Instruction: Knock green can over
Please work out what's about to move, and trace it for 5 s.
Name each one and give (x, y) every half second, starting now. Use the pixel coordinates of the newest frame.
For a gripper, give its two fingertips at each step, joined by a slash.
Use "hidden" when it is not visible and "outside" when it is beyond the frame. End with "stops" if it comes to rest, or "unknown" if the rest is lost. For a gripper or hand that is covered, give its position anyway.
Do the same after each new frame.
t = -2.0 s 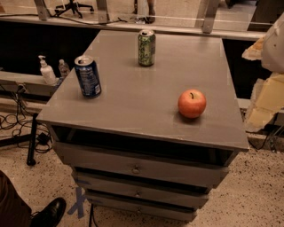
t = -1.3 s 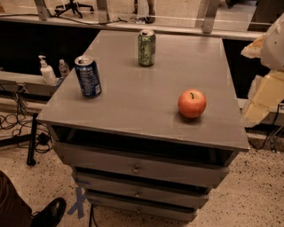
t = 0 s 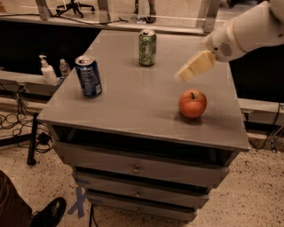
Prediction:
green can: (146, 48) (146, 48) (146, 48) (146, 48) (146, 48) (146, 48) (146, 48) (146, 48) (150, 47) (153, 43) (156, 36)
robot gripper: (177, 78)/(202, 42) (164, 72)/(193, 43) (163, 70)/(192, 41) (158, 65)/(185, 38) (153, 61)/(178, 36) (146, 58)/(170, 35) (137, 56)/(160, 35) (136, 52)/(146, 40) (139, 49)/(146, 41) (142, 45)/(149, 37) (146, 40)/(152, 32)

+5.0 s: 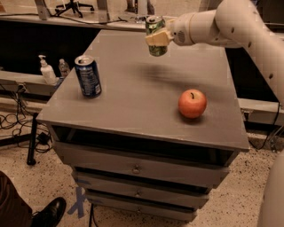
green can: (156, 36) (164, 46) (169, 56) (170, 65) (165, 72) (158, 73) (152, 74) (153, 77) (154, 81) (153, 80) (152, 77)
robot gripper: (146, 40)/(152, 32) (154, 54)/(159, 44) (162, 66)/(164, 54) (166, 76)/(164, 62) (162, 83)/(158, 68) (155, 84)/(151, 68) (149, 86)/(145, 70) (153, 90)/(143, 63) (157, 94)/(141, 56) stops

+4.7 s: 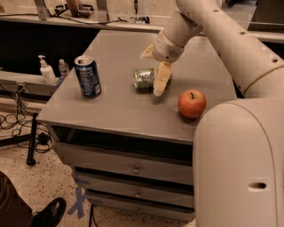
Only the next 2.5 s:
green can: (153, 79) (152, 76) (151, 75) stops
robot gripper: (157, 94)/(141, 57) (158, 94)/(142, 58) (159, 95)/(143, 58) (160, 96)/(143, 59) (161, 95)/(146, 57) (176, 81)/(169, 40)

